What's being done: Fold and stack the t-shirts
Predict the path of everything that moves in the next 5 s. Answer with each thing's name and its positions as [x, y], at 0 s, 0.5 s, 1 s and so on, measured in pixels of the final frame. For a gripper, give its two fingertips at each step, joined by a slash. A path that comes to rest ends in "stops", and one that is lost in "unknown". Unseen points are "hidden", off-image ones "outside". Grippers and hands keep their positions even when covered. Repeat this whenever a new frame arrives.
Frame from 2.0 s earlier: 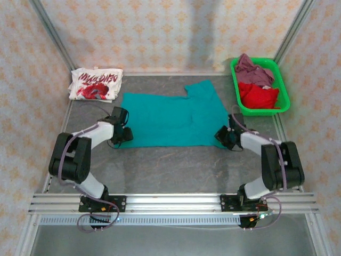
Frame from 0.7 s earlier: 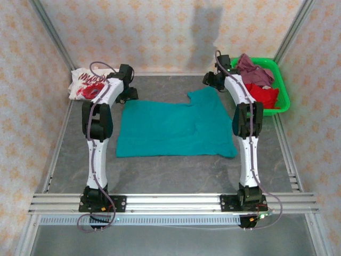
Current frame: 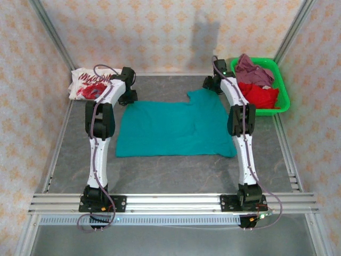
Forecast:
teal t-shirt: [177, 127] [177, 127] [177, 126] [176, 125] [176, 125] [175, 125] [174, 126] [173, 126] [171, 130] [171, 132] [170, 135]
robot's left gripper: [129, 103]/[129, 103] [129, 103]/[129, 103] [129, 103]/[129, 103] [127, 101]/[127, 101] [127, 101]/[127, 101] [125, 102]/[125, 102] [121, 105]/[121, 105] [119, 105]/[119, 105] [117, 109]/[117, 109] [117, 111]/[117, 111] [108, 117]/[114, 117]
robot's right gripper: [206, 86]/[214, 89] [207, 84]/[215, 87] [209, 85]/[209, 85] [211, 78]/[211, 78] [210, 82]/[210, 82] [216, 78]/[216, 78] [220, 87]/[220, 87] [222, 88]/[222, 88] [223, 95]/[223, 95] [223, 99]/[223, 99] [223, 109]/[226, 111]

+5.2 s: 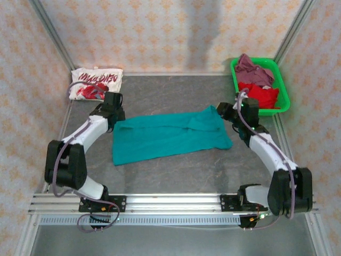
robot's left gripper: [111, 113]/[118, 112] [127, 114]/[135, 114] [130, 122]/[138, 122] [129, 122]/[137, 122] [128, 125]/[136, 125] [129, 120]/[138, 120] [129, 120]/[138, 120] [129, 121]/[137, 121] [155, 120]/[162, 122] [195, 133]/[203, 139] [196, 135]/[196, 135]
robot's right gripper: [219, 105]/[222, 107] [194, 107]/[202, 109] [190, 117]/[194, 117] [191, 118]/[191, 118] [192, 133]/[193, 132] [200, 127]/[206, 128] [196, 118]/[199, 118] [205, 134]/[209, 134] [210, 122]/[211, 122] [227, 117]/[228, 118] [230, 117]/[231, 118]

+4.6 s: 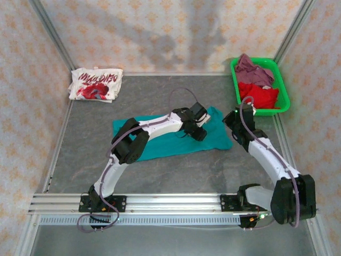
robot's left gripper: [196, 133]/[202, 137] [197, 131]/[197, 131] [196, 127]/[201, 131] [195, 130]/[201, 134] [199, 133]/[203, 136] [203, 144]/[206, 146] [206, 141]/[209, 145] [175, 119]/[181, 121] [119, 120]/[128, 116] [118, 131]/[122, 129] [116, 128]/[118, 128]
robot's right gripper: [230, 116]/[230, 117] [226, 118]/[227, 119] [217, 118]/[219, 120] [215, 118]/[218, 120] [215, 118]/[218, 120] [217, 118]/[219, 119] [217, 118]/[219, 120] [203, 125]/[205, 126] [204, 131]/[205, 132] [205, 129]/[207, 130] [207, 129]/[208, 130]

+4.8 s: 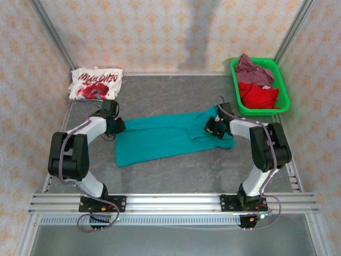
teal t-shirt: [172, 135] [172, 137] [173, 139] [174, 142] [176, 143] [175, 143] [170, 138] [166, 134] [165, 134] [169, 134] [174, 134]
robot's left gripper: [118, 130]/[120, 129] [116, 129]/[117, 129] [120, 141]/[120, 141] [116, 148]/[120, 146] [120, 133]/[127, 131] [125, 135]/[130, 133] [123, 152]/[128, 150] [133, 150]/[139, 148] [140, 131]/[144, 130] [146, 148]/[150, 147] [145, 139]/[151, 137]
robot's right gripper: [207, 129]/[208, 130] [208, 129]/[209, 129] [208, 128]/[209, 128] [208, 127]/[209, 128] [209, 128]/[213, 130] [207, 123]/[212, 126] [188, 105]/[193, 107] [180, 89]/[186, 92] [190, 114]/[195, 117] [184, 108]/[188, 111] [185, 106]/[190, 108]

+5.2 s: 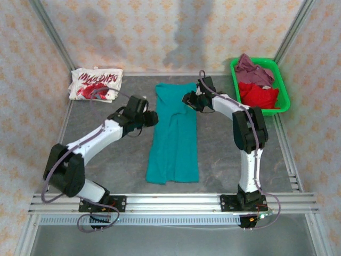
teal t-shirt: [175, 134] [175, 134] [173, 127] [170, 114] stops
robot's left gripper: [149, 120]/[155, 118] [157, 114]/[161, 113] [162, 107]/[164, 107] [161, 93]/[164, 91] [145, 97]/[152, 94] [133, 142]/[141, 140] [136, 150]/[143, 147] [138, 150]/[144, 148] [148, 148]/[150, 148] [147, 149]/[147, 149] [146, 150]/[147, 150]
robot's right gripper: [184, 102]/[188, 105] [184, 106]/[187, 108] [182, 105]/[182, 105] [181, 88]/[184, 90] [189, 95]/[193, 99] [188, 129]/[192, 132] [187, 126]/[191, 129] [186, 126]/[190, 129] [187, 131]/[191, 134] [186, 148]/[191, 151] [181, 151]/[185, 155]

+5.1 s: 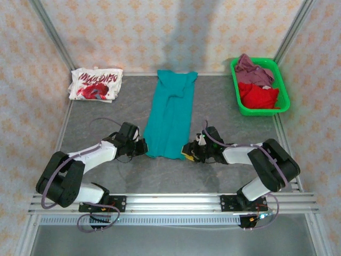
teal t-shirt: [170, 115] [170, 116] [169, 122] [168, 126] [167, 121] [167, 115] [166, 113] [166, 111] stops
robot's left gripper: [146, 149]/[147, 149] [146, 150]/[146, 150] [145, 150]/[145, 150] [149, 170]/[149, 170] [146, 158]/[146, 157] [146, 135]/[147, 135] [148, 120]/[149, 120] [149, 114]/[149, 114] [148, 105]/[154, 104] [142, 107]/[148, 107] [146, 126]/[149, 126]
robot's right gripper: [182, 152]/[185, 155] [182, 155]/[186, 159] [185, 154]/[185, 154] [193, 167]/[193, 167] [193, 156]/[193, 156] [189, 131]/[189, 131] [185, 121]/[185, 121] [185, 113]/[185, 113] [182, 101]/[185, 103] [183, 106]/[186, 107] [176, 116]/[179, 118]

